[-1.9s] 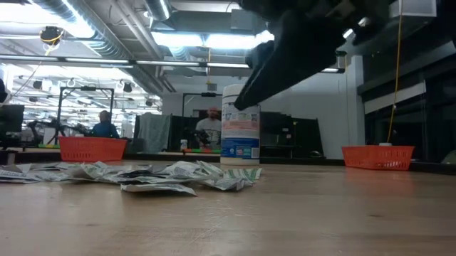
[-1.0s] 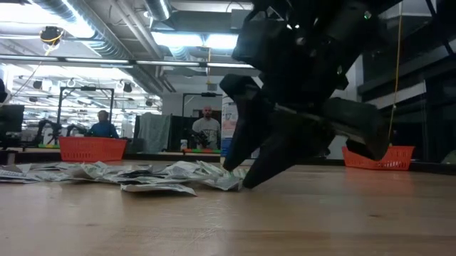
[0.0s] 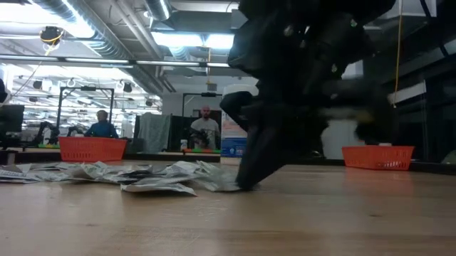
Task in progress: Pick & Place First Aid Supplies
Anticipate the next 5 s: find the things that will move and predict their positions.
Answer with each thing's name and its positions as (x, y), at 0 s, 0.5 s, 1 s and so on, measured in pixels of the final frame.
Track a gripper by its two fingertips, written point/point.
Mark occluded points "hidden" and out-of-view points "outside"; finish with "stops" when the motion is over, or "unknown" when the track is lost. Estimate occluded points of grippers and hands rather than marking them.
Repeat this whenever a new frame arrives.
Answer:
white packet with dark label: (228, 184) (258, 95) hidden hidden (272, 14) (276, 55) (306, 92) (339, 105) (357, 118) (367, 124) (377, 141)
robot's right gripper: (237, 172)/(237, 171) (272, 57)/(272, 57) outside outside outside (279, 53)/(279, 53) (308, 90)/(308, 90) (342, 104)/(342, 104) (358, 120)/(358, 120) (370, 125)/(370, 125) (370, 126)/(372, 125)

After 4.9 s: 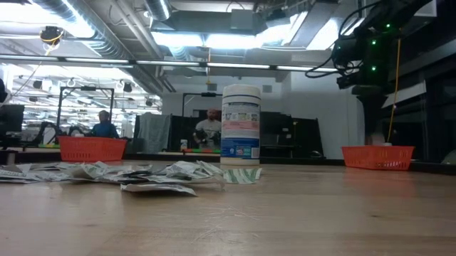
robot's right gripper: (370, 125)/(371, 125) (365, 126)/(368, 124) (345, 120)/(347, 119) (315, 98)/(314, 99) (302, 69)/(300, 71) (271, 55)/(267, 60) (233, 62)/(228, 66) (160, 78)/(161, 75) (126, 127)/(131, 115) (131, 168)/(135, 149) (138, 180)/(141, 170)

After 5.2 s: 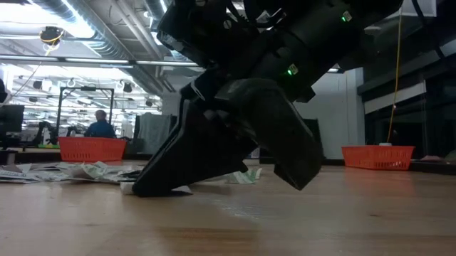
white printed packet: (155, 188) (153, 187) (153, 161) (151, 118) (149, 75) (185, 80) (220, 80) (269, 82) (313, 85) (346, 93) (374, 102)
robot's right gripper: (135, 188)/(136, 183) (130, 181)/(130, 181) (125, 88)/(125, 88) (134, 32)/(134, 32) (148, 40)/(148, 40) (183, 55)/(183, 55) (217, 61)/(217, 61) (269, 69)/(269, 69) (312, 74)/(312, 74) (344, 86)/(344, 86) (366, 98)/(366, 97)

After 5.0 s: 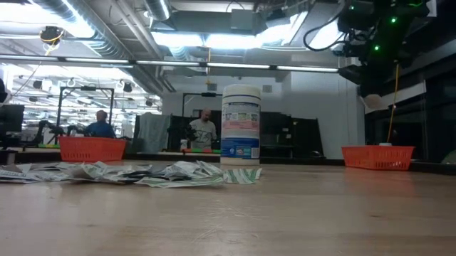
white printed packet: (374, 102) (379, 112) hidden hidden hidden hidden hidden hidden hidden hidden hidden
white packet with dark stripe: (155, 174) (155, 174) (155, 174) (155, 174) (155, 174) (155, 174) (155, 174) (155, 174) (155, 174) (154, 172) (152, 154)
robot's right gripper: (366, 98)/(366, 97) (370, 110)/(371, 110) (368, 116)/(374, 113) (353, 119)/(361, 117) (317, 103)/(323, 104) (284, 95)/(288, 97) (254, 88)/(254, 90) (231, 90)/(226, 90) (172, 96)/(166, 88) (153, 148)/(149, 136) (157, 159)/(155, 152)

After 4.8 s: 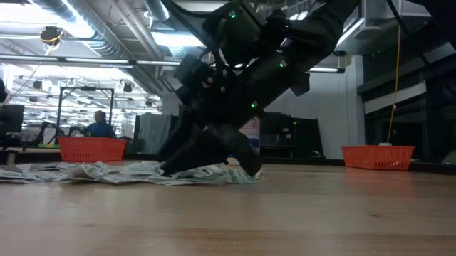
white packet with dark stripe: (153, 171) (149, 128) (146, 86) (153, 61) (179, 63) (246, 22) hidden hidden hidden hidden hidden
robot's right gripper: (157, 159)/(154, 148) (155, 156)/(155, 155) (152, 90)/(152, 90) (155, 32)/(155, 32) (192, 60)/(192, 60) (267, 6)/(267, 6) outside outside outside outside outside

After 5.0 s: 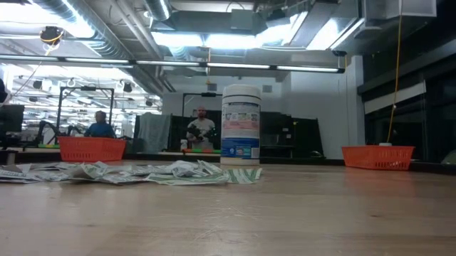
small white and blue packet: (188, 173) (188, 173) (188, 173) (188, 173) (188, 173) (188, 173) (186, 172) (180, 150) (188, 112) (208, 71) (307, 38)
robot's right gripper: outside outside (339, 66)/(321, 76) (231, 83)/(222, 81) (185, 128)/(181, 120) (181, 153)/(177, 142) (176, 164)/(174, 158) (171, 143)/(171, 143) (163, 55)/(163, 55) (179, 21)/(179, 21) (297, 1)/(297, 1)

